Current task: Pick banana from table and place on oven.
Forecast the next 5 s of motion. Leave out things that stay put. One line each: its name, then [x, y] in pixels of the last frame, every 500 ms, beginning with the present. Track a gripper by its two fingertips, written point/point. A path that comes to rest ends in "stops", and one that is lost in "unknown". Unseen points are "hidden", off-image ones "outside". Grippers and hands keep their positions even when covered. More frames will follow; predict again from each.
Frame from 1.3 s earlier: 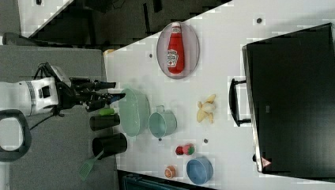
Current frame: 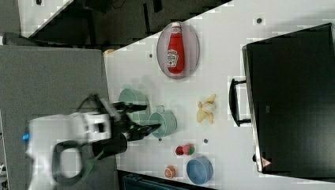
peeled yellow toy banana: [207, 109] [207, 109] [207, 109] [207, 109] [207, 110] [190, 107] [151, 105] [150, 103] [187, 102] [224, 101] [264, 101]
black two-finger robot gripper: [147, 107]/[161, 125] [170, 107]/[183, 123] [186, 107]/[199, 122] [199, 107]/[212, 121] [203, 111]/[210, 117] [186, 108]/[194, 113] [145, 107]/[154, 113] [143, 106]/[152, 113] [180, 104]/[189, 112] [217, 103]/[227, 111] [255, 104]/[266, 113]

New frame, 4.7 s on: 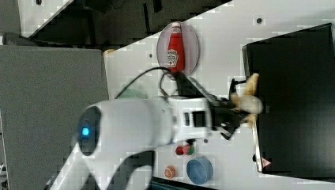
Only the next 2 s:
peeled yellow toy banana: [247, 103] [271, 101] [271, 104] [271, 108] [271, 110]
black two-finger robot gripper: [240, 105]/[249, 113] [254, 103]/[265, 113] [210, 104]/[226, 119] [167, 104]/[187, 124] [137, 104]/[160, 128]

